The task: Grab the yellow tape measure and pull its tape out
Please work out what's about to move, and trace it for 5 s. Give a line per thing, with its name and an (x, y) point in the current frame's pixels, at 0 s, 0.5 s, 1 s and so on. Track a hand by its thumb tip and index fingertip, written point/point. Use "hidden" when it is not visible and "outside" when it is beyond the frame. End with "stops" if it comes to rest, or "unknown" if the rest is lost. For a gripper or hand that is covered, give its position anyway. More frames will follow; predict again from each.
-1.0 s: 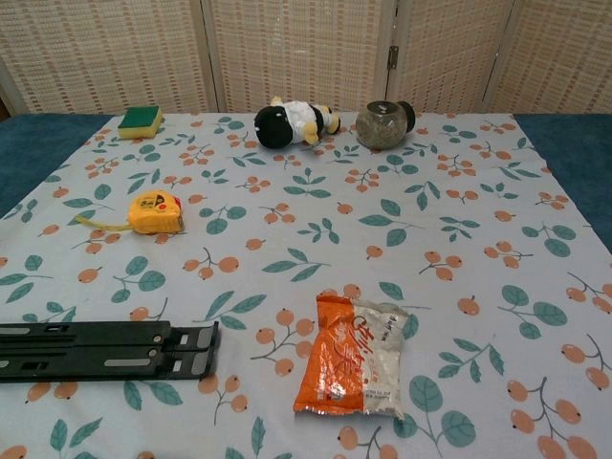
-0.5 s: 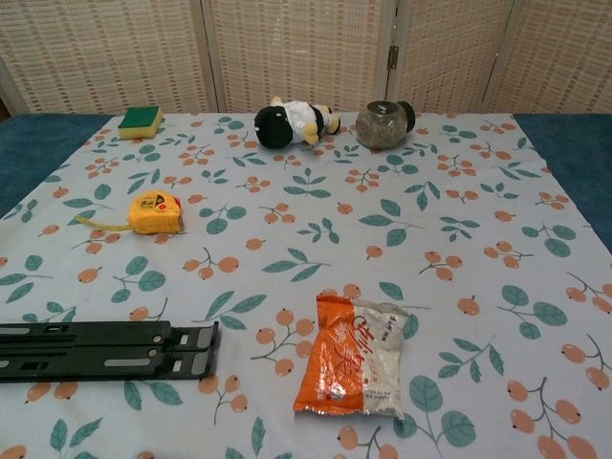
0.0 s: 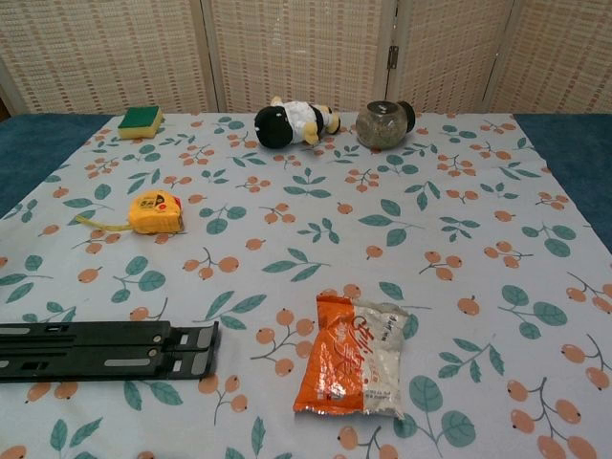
yellow tape measure: (155, 213) (155, 213) (155, 213) (155, 213) (157, 210) (159, 209) (163, 208) (187, 194) (238, 171) (276, 150) (298, 142)
left robot hand: outside (63, 206)/(108, 115) (131, 227)/(165, 149) (144, 228)/(173, 158) (145, 228)/(170, 174) (149, 230)/(171, 185) (158, 228)/(174, 187) (185, 215)/(198, 173) (239, 192)/(246, 147) (280, 172)/(280, 124) (304, 162)/(299, 116)
right robot hand: outside outside outside outside outside outside outside outside (544, 155)/(520, 41) (403, 154)/(389, 54) (360, 138)/(356, 39)

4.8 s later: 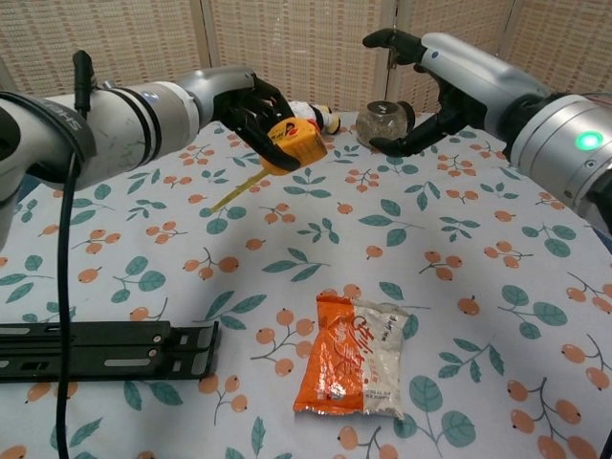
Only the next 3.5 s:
yellow tape measure: (292, 145) (307, 138) (311, 134) (310, 134) (307, 134) (305, 131) (296, 132) (256, 151)
left robot hand: (298, 165)/(294, 119) (314, 156)/(306, 111) (319, 152)/(309, 108) (317, 152)/(306, 108) (313, 152)/(302, 108) (312, 149)/(300, 105) (301, 152)/(291, 108) (257, 172)/(253, 129)
right robot hand: (371, 142)/(363, 42) (344, 134)/(344, 34) (334, 133)/(337, 35) (337, 123)/(344, 28) (346, 112)/(354, 31) (348, 106)/(350, 69) (359, 93)/(352, 88) (403, 66)/(392, 70)

